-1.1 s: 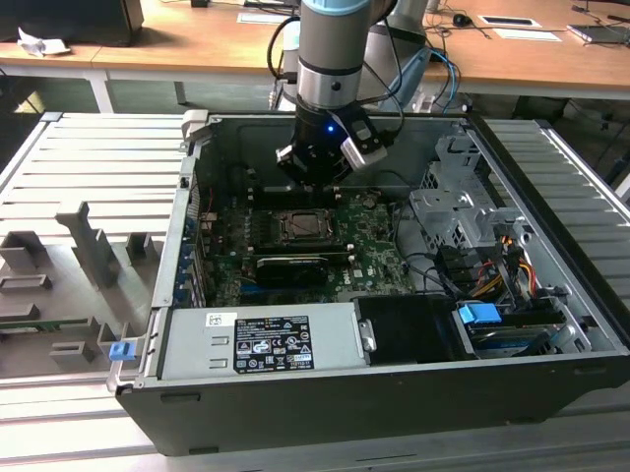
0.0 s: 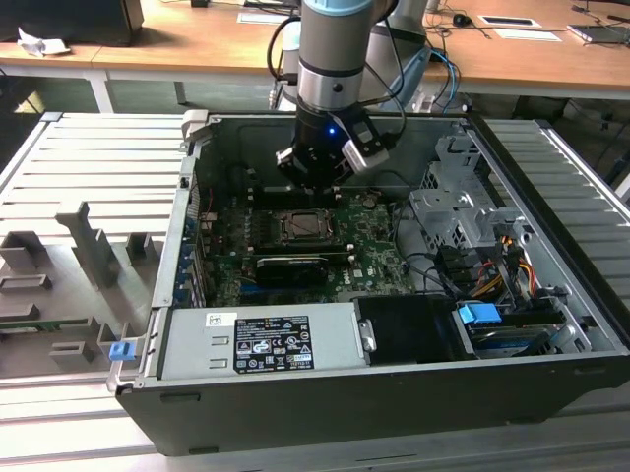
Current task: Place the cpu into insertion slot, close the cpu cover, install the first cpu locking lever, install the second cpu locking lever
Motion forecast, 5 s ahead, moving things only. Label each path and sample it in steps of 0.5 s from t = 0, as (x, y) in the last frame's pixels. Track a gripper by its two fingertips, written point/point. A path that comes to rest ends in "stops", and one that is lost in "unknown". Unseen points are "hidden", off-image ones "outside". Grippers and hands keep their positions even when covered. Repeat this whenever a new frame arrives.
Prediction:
gripper: (315, 209)/(315, 209) (316, 213)/(316, 213) (317, 218)/(316, 218) (318, 225)/(318, 225) (319, 233)/(318, 233) (318, 233)/(317, 233) (312, 235)/(312, 235) (302, 238)/(302, 238) (299, 240)/(299, 240) (293, 240)/(292, 240) (290, 244)/(290, 245)

